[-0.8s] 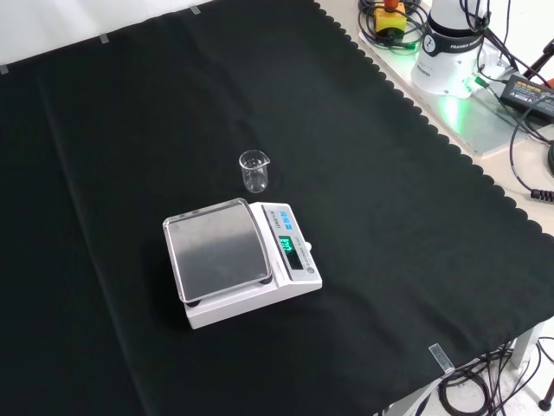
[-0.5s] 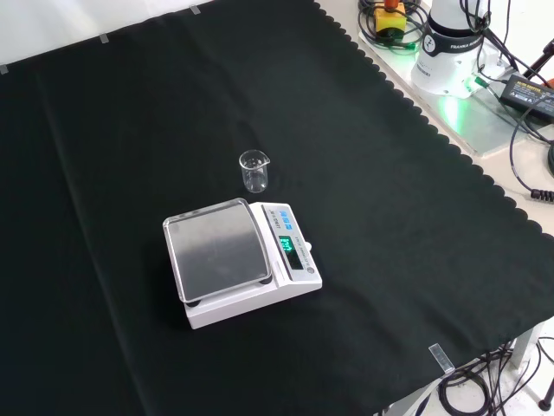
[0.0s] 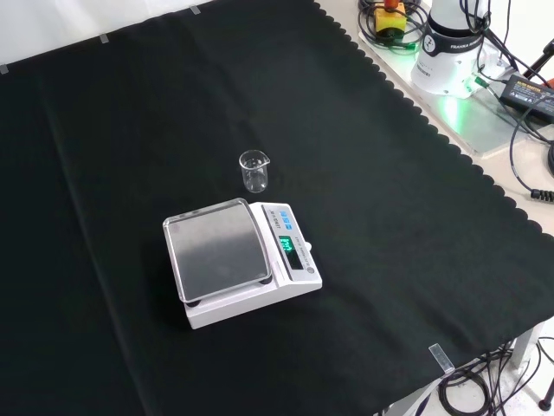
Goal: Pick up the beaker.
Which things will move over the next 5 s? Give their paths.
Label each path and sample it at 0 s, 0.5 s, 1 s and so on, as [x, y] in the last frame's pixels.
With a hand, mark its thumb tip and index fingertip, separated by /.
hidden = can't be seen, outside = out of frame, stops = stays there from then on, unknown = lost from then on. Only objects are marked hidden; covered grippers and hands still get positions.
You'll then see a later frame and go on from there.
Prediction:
white and black robot hand: outside outside outside outside [282, 67]/[208, 67] [279, 95]/[207, 92] [275, 117]/[205, 113] [270, 144]/[205, 138] [273, 161]/[212, 155] [277, 172]/[220, 168] [277, 176]/[229, 173]

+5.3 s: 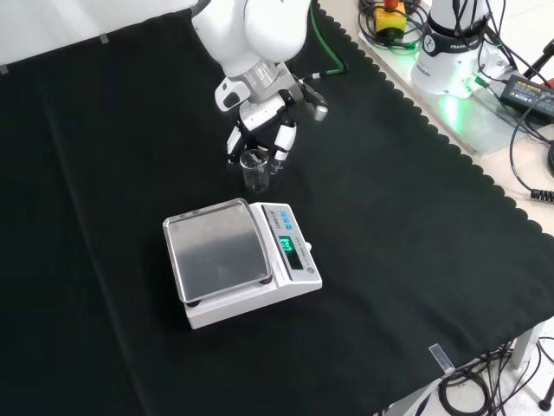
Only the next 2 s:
clear glass beaker: [255, 171] [259, 172] [256, 161] [253, 140] [258, 127]
white and black robot hand: [274, 173]/[233, 171] [278, 176]/[238, 173] [276, 166]/[235, 161] [275, 145]/[231, 137] [280, 130]/[235, 127]

